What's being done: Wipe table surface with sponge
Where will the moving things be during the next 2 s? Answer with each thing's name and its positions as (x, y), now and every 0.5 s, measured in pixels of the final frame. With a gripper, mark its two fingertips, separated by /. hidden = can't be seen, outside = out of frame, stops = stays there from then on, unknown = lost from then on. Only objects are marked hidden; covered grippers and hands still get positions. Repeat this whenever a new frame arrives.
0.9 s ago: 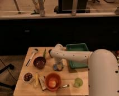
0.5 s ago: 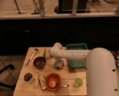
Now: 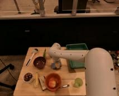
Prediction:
blue sponge: (56, 66) (58, 67) (60, 66) (57, 65) (57, 67)
robot's right gripper: (57, 64)/(57, 64) (58, 67)/(57, 66) (61, 66)/(61, 65) (59, 64)/(59, 63) (57, 66)/(57, 65)

